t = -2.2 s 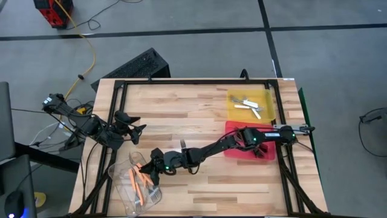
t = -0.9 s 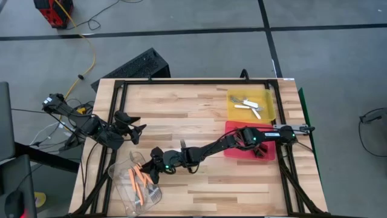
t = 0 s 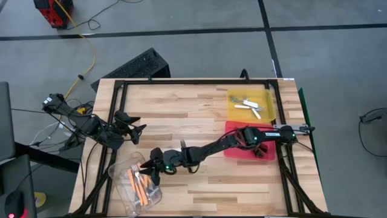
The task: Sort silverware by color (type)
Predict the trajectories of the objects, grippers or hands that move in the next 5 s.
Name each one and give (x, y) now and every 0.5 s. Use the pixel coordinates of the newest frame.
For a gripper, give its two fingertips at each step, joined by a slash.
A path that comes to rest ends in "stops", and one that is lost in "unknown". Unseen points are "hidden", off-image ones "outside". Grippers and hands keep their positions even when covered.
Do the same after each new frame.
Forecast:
robot's right gripper: (138, 172)/(140, 167) (157, 159)/(158, 154) (200, 143)/(202, 138) (213, 150)/(216, 146) (188, 154)/(191, 150) (183, 162)/(188, 155) (183, 158)/(190, 151) (183, 155)/(189, 149) (186, 152)/(187, 152) (184, 152)/(184, 152) (175, 156)/(176, 156)

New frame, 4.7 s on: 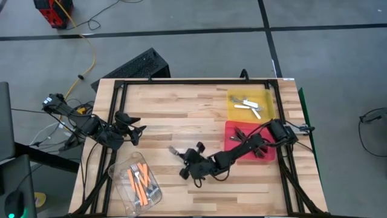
black metal fork: (184, 157) (183, 157) (202, 142) (217, 139) (231, 140) (240, 141) (243, 143) (244, 145) (242, 147) stops
robot's left gripper: (141, 119)/(146, 126) (141, 119)/(146, 126) (141, 119)/(146, 126) (141, 119)/(146, 125) (140, 119)/(146, 125) (140, 120)/(146, 126) (140, 120)/(146, 126) (140, 120)/(146, 126) (140, 120)/(146, 126) (141, 119)/(146, 125) (137, 108)/(142, 115)
robot's right gripper: (180, 154)/(180, 153) (178, 154)/(178, 153) (195, 141)/(195, 140) (222, 131)/(222, 131) (233, 135)/(233, 135) (238, 135)/(238, 135) (240, 135)/(240, 134) (240, 141)/(240, 140) (240, 144)/(241, 142) (234, 147)/(236, 142) (234, 144)/(234, 138)

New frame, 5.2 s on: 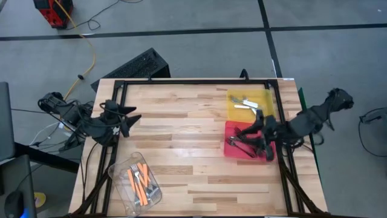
robot's left gripper: (137, 108)/(141, 115) (129, 101)/(132, 108) (129, 105)/(129, 113) (142, 120)/(143, 128) (147, 124)/(148, 133) (148, 118)/(150, 127) (148, 113)/(150, 122) stops
robot's right gripper: (238, 140)/(237, 133) (255, 122)/(253, 117) (264, 119)/(262, 114) (251, 128)/(249, 123) (245, 131)/(244, 126) (243, 131)/(242, 126) (242, 131)/(242, 125) stops

